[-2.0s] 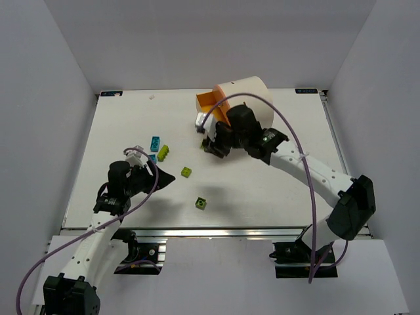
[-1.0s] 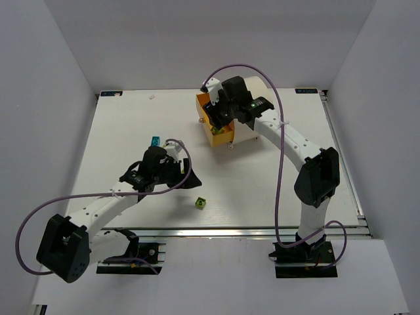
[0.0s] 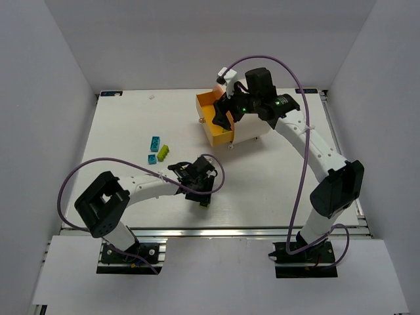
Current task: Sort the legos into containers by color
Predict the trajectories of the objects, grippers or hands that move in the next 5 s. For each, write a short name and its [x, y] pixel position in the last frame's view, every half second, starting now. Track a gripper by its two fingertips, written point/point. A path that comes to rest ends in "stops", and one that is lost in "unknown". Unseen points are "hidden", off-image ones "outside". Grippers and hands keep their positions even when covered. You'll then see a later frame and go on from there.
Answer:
small green lego brick: [204, 203] [201, 197] hidden hidden [217, 126] [217, 125] [217, 125] [217, 125] [217, 125] [217, 125] hidden
robot's left gripper: [199, 199]/[209, 201] [199, 192]/[206, 193] [205, 141]/[212, 140] [210, 114]/[217, 112] [209, 115]/[220, 111] [171, 126]/[174, 125] [142, 184]/[153, 176] [140, 193]/[150, 183] [140, 194]/[150, 184] [142, 192]/[153, 182] [146, 189]/[157, 179]
robot's right gripper: [213, 121]/[224, 107] [220, 118]/[230, 108] [236, 109]/[236, 109] [242, 118]/[242, 118] [234, 139]/[239, 125] [216, 173]/[211, 156] [198, 185]/[191, 169] [192, 179]/[185, 163] [187, 176]/[180, 166] [187, 176]/[183, 170] [183, 159]/[180, 151]

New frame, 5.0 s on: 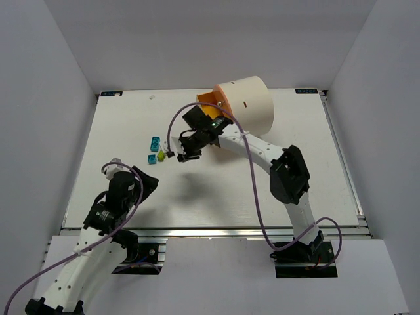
long green lego brick: [163, 153] [163, 153] hidden [163, 153] [163, 153] [171, 146] [191, 119] [207, 104] [215, 113] hidden hidden
robot's left gripper: [146, 189]/[157, 179] [152, 180]/[167, 173] [155, 157]/[172, 155] [157, 148]/[173, 148] [161, 151]/[172, 152] [167, 146]/[172, 147] [191, 115]/[195, 114] [205, 104]/[209, 100] [206, 97]/[207, 96] [169, 121]/[172, 120] [157, 155]/[166, 150]
robot's right gripper: [183, 161]/[180, 154] [198, 126]/[198, 118] [210, 121]/[211, 111] [212, 121]/[214, 107] [218, 122]/[220, 107] [223, 114]/[224, 110] [238, 103]/[238, 103] [240, 106]/[240, 106] [228, 125]/[228, 121] [195, 133]/[195, 133] [201, 133]/[201, 133]

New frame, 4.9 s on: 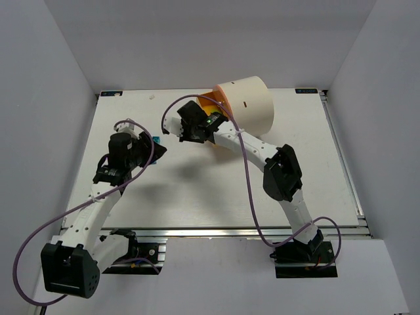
yellow drawer: [215, 119] [218, 119] [226, 122] stops
grey-green drawer: hidden hidden hidden hidden [224, 131] [224, 131] [224, 131] [222, 132] [217, 132] stops
robot's left gripper: [157, 153]/[166, 148] [162, 154]/[171, 147] [174, 150]/[181, 143] [184, 149]/[188, 142] [204, 135]/[206, 128] [218, 134]/[220, 127] [220, 131]/[221, 126] [218, 132]/[219, 129] [207, 138]/[208, 135] [201, 140]/[204, 131] [188, 128]/[188, 128]
robot's right gripper: [196, 135]/[196, 135] [210, 126]/[210, 126] [221, 121]/[221, 121] [220, 123]/[220, 123] [216, 117]/[222, 105] [230, 122]/[234, 114] [236, 124]/[240, 117] [237, 124]/[240, 118] [235, 127]/[239, 120] [231, 137]/[238, 123] [231, 139]/[237, 124]

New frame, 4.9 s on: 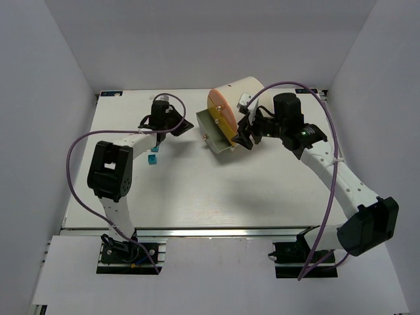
long teal lego brick: [155, 144] [155, 144] [155, 144] [154, 143] [180, 121] [196, 115] [210, 121] [215, 135] hidden [214, 135] [214, 135]
robot's left gripper: [192, 126]/[192, 126] [160, 140]/[174, 135] [146, 144]/[164, 144] [149, 145]/[156, 146] [175, 127]/[181, 126] [202, 120]/[205, 117] [204, 117]/[208, 112] [195, 114]/[195, 114] [127, 134]/[144, 123] [102, 168]/[118, 151] [99, 178]/[115, 161]
robot's right gripper: [231, 138]/[238, 124] [231, 139]/[237, 125] [231, 140]/[237, 126] [231, 140]/[238, 126] [231, 141]/[238, 127] [232, 143]/[238, 129] [231, 143]/[238, 130] [221, 143]/[222, 138] [177, 148]/[179, 145] [154, 160]/[169, 150] [150, 159]/[164, 151]

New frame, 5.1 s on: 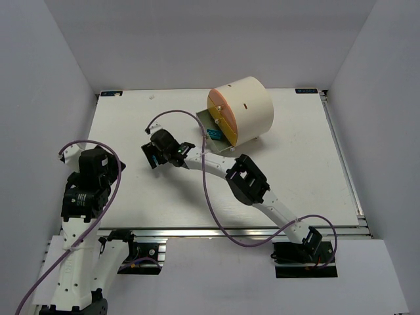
small teal lego brick: [152, 159] hidden hidden hidden hidden hidden hidden hidden [220, 139] [221, 139] hidden
robot's left gripper: [99, 179]/[115, 162] [99, 181]/[115, 163] [99, 181]/[115, 163] [101, 181]/[117, 163] [114, 177]/[129, 161] [124, 177]/[136, 161] [134, 178]/[144, 163] [164, 164]/[165, 161] [168, 153]/[168, 153] [168, 159]/[168, 159] [168, 161]/[168, 161]
robot's right gripper: [150, 161]/[165, 152] [143, 158]/[156, 150] [146, 159]/[153, 153] [154, 163]/[159, 156] [190, 124]/[194, 115] [211, 141]/[209, 131] [222, 144]/[219, 134] [223, 141]/[220, 130] [213, 133]/[213, 133] [205, 151]/[205, 151] [220, 144]/[220, 144]

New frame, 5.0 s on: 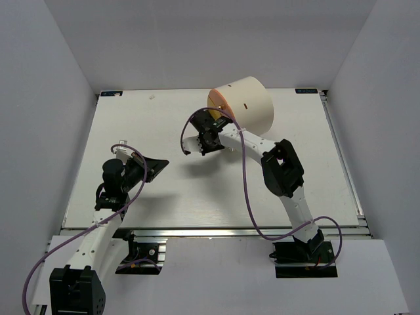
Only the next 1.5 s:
robot's left gripper: [168, 161]/[168, 161] [167, 163]/[168, 160] [161, 161]/[166, 155] [161, 156]/[168, 153]
robot's right gripper: [219, 144]/[219, 144] [225, 141]/[225, 141] [208, 167]/[206, 150] [202, 149]/[212, 134]

